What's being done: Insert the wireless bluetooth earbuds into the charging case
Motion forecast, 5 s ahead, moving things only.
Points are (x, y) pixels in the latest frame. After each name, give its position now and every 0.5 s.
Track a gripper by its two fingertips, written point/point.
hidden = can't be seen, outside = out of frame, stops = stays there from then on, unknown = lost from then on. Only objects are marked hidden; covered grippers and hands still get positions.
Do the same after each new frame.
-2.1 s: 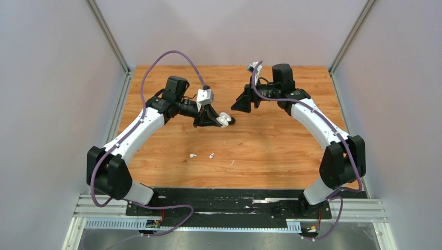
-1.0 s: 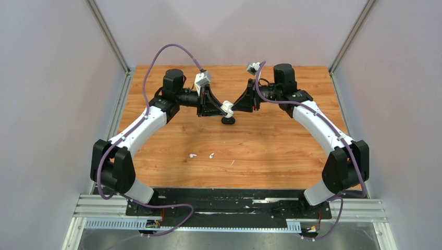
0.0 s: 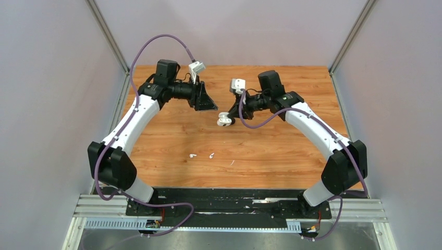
white charging case: (224, 119) (218, 119) (217, 119) (216, 119) (216, 119) (216, 119) (209, 116) (203, 112) (194, 114) (190, 115) (186, 114)
robot's left gripper: (214, 102)/(218, 108) (215, 109)/(218, 111) (215, 114)/(218, 116) (216, 114)/(218, 116) (217, 114)/(219, 115) (218, 114)/(219, 114) (216, 112)/(216, 112) (203, 105)/(204, 106) (190, 108)/(192, 108) (188, 109)/(189, 109) (186, 108)/(187, 108)
robot's right gripper: (228, 115)/(228, 114) (221, 115)/(221, 113) (220, 115)/(221, 114) (220, 115)/(220, 114) (220, 115)/(220, 114) (220, 115)/(220, 114) (229, 108)/(232, 95) (230, 133)/(232, 126) (218, 148)/(217, 144) (215, 155)/(212, 149) (208, 153)/(205, 147)

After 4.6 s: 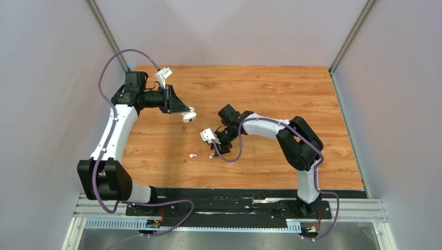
white charging case: (189, 115) (184, 113) (177, 107) (177, 108) (177, 108) (178, 109) (182, 110) (193, 111) (207, 112) (210, 111) (211, 110)
white earbud: (193, 155) (193, 155) (193, 155) (192, 155) (191, 155) (191, 155) (195, 148) (206, 131) (212, 114) (214, 106) (215, 104)
robot's left gripper: (187, 109)/(189, 109) (183, 107)/(184, 107) (174, 101)/(176, 101) (174, 103)/(176, 103) (174, 103)/(176, 103) (174, 103)/(176, 103) (174, 104)/(176, 103) (181, 105)/(182, 104) (208, 106)/(209, 106) (211, 105)/(212, 104) (213, 103)/(213, 103)
robot's right gripper: (215, 156)/(212, 150) (202, 150)/(199, 143) (196, 155)/(194, 150) (194, 155)/(191, 150) (192, 157)/(189, 152) (191, 157)/(188, 152) (189, 155)/(188, 153) (203, 138)/(202, 135) (213, 115)/(213, 112) (214, 106)/(214, 104) (216, 105)/(216, 103)

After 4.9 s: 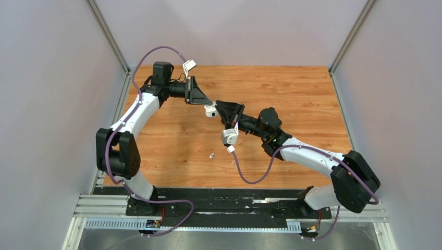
white earbud: (215, 104) (215, 105) (215, 105) (216, 105) (217, 104) (217, 103) (222, 97) hidden hidden (254, 158) (255, 159)
robot's right gripper: (216, 105)/(216, 103) (216, 108)/(216, 105) (217, 108)/(217, 106) (217, 108)/(217, 106) (217, 108)/(217, 106) (219, 106)/(219, 104) (224, 99)/(225, 96) (249, 150)/(249, 148) (252, 159)/(252, 156) (249, 151)/(251, 144) (252, 157)/(254, 152)

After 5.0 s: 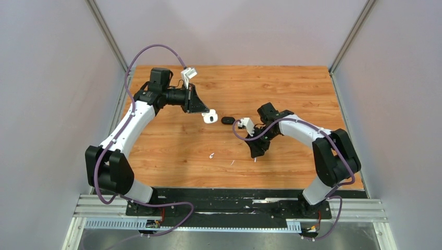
white charging case: (209, 117) (209, 117) (209, 117) (209, 117) (215, 119) (220, 123) (220, 120) (222, 115) stops
white earbud: (255, 159) (255, 159) (254, 153) (253, 142) (244, 127) (232, 109) (228, 107) (226, 111) stops
robot's left gripper: (209, 110)/(209, 110) (209, 110)/(209, 110) (208, 110)/(208, 110) (208, 110)/(208, 110) (214, 113)/(214, 113) (222, 115)/(222, 115) (218, 114)/(218, 114) (222, 110)/(222, 110) stops
robot's right gripper: (252, 157)/(254, 152) (253, 157)/(255, 153) (254, 157)/(255, 153) (254, 153)/(254, 152) (244, 114)/(244, 113) (232, 111)/(232, 110) (231, 105)/(231, 104) (227, 115)/(228, 114) stops

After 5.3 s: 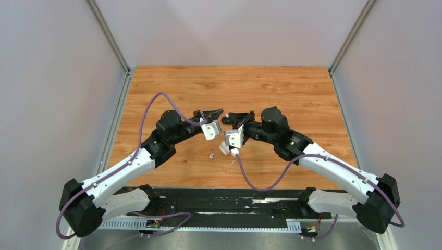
white charging case: (225, 148) (226, 163) (226, 163) (226, 163) (226, 163) (225, 163) (224, 163) (224, 162) (223, 162) stops
white earbud: (227, 115) (233, 115) (247, 147) hidden (255, 164) stops
robot's left gripper: (223, 110)/(223, 110) (214, 108)/(216, 111) (212, 129)/(216, 135) (198, 128)/(204, 131) (197, 128)/(203, 131) (189, 130)/(197, 130) stops
robot's right gripper: (229, 117)/(229, 116) (235, 116)/(236, 114) (247, 140)/(247, 139) (253, 164)/(253, 162) (243, 147)/(242, 137) (234, 161)/(228, 151) (233, 165)/(226, 156) (230, 167)/(225, 158) (228, 166)/(223, 155) (227, 166)/(223, 158) (226, 170)/(222, 162)

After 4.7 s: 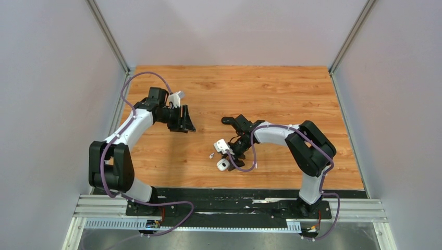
white charging case: (223, 165) (222, 164) (223, 133) (224, 115) (224, 109) (224, 110) (222, 117) stops
robot's left gripper: (188, 131)/(195, 130) (188, 132)/(195, 131) (210, 125)/(215, 127) (221, 110)/(223, 114) (224, 108)/(224, 109) (224, 110)/(225, 111) (221, 118)/(221, 120) stops
robot's right gripper: (229, 170)/(223, 160) (226, 169)/(222, 162) (227, 136)/(226, 126) (225, 120)/(227, 110) (224, 114)/(227, 105) (224, 114)/(230, 98) (223, 124)/(225, 112) (223, 122)/(224, 116) (223, 120)/(225, 114) (224, 119)/(227, 111) (226, 116)/(228, 110)

